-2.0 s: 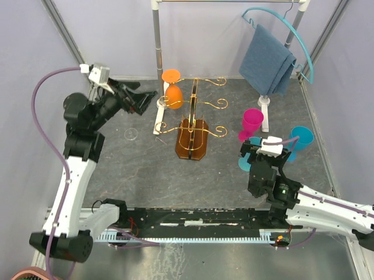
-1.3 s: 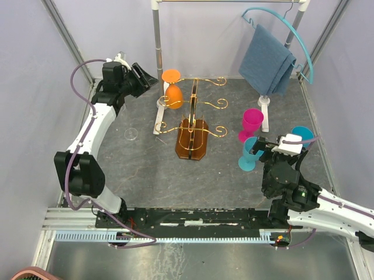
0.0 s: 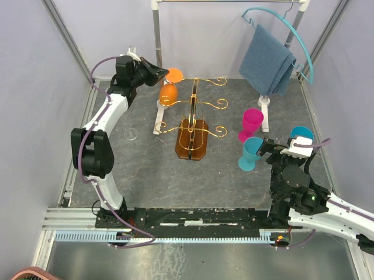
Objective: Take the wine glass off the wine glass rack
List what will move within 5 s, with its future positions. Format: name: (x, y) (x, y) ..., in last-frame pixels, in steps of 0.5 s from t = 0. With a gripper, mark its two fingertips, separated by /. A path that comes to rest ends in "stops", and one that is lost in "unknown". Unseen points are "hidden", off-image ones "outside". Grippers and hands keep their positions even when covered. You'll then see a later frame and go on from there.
orange wine glass: (170, 89) (166, 90) (169, 89) (176, 79) (175, 66) (164, 91) (164, 105) (165, 109) (166, 108) (161, 106) (163, 106)
robot's left gripper: (169, 72)/(169, 72) (163, 72)/(163, 72) (164, 73)/(164, 73) (171, 63)/(171, 63) (166, 46)/(166, 46) (151, 109)/(151, 109) (152, 142)/(152, 142) (153, 144)/(153, 144) (156, 134)/(156, 134) stops
robot's right gripper: (265, 135)/(290, 141) (266, 136)/(291, 141) (265, 136)/(289, 142) (264, 136)/(288, 142) (256, 134)/(281, 137) (238, 106)/(257, 109) (193, 100)/(202, 108) (177, 99)/(182, 109) (196, 93)/(197, 101) (173, 92)/(176, 101) (168, 87)/(168, 97)

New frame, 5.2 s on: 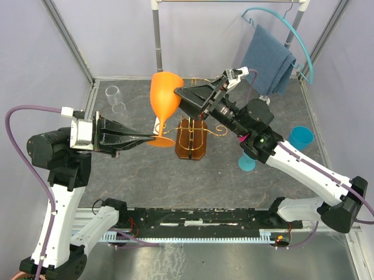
orange wine glass: (165, 106) (163, 107) (163, 112) (172, 138) (182, 163) (176, 167) (166, 166) (154, 164) (154, 164) (159, 165) (159, 167)
robot's left gripper: (156, 134)/(156, 134) (157, 132)/(157, 132) (158, 124)/(158, 147) (147, 109)/(154, 142) (123, 88)/(143, 109) (119, 88)/(141, 103) (121, 90)/(142, 104) (118, 91)/(140, 105) (119, 93)/(141, 106) (120, 96)/(141, 105) (121, 131)/(139, 126)
robot's right gripper: (176, 89)/(175, 99) (169, 86)/(167, 96) (161, 85)/(159, 93) (176, 101)/(181, 101) (171, 159)/(182, 145) (167, 166)/(179, 153) (159, 166)/(171, 154) (143, 162)/(155, 150) (145, 163)/(157, 150) (149, 164)/(161, 151) (151, 167)/(161, 153)

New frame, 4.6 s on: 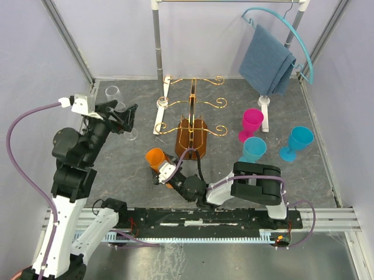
orange wine glass: (161, 166) (159, 167) (158, 167) (159, 167) (161, 166) (161, 159) (150, 153) (143, 154) (146, 149) stops
robot's left gripper: (118, 100)/(136, 103) (125, 138)/(143, 132) (138, 150)/(149, 146) (144, 155)/(150, 152) (150, 158)/(150, 158) (148, 152)/(148, 152) (134, 144)/(134, 144) (130, 145)/(131, 144) (137, 142)/(137, 142) (131, 141)/(141, 138) (121, 135)/(135, 130)
robot's right gripper: (150, 165)/(162, 152) (150, 167)/(160, 154) (149, 169)/(159, 155) (149, 168)/(160, 154) (151, 168)/(162, 153) (151, 166)/(165, 149) (170, 165)/(186, 148) (179, 161)/(197, 146) (181, 160)/(199, 145) (181, 160)/(199, 145) (176, 161)/(194, 143)

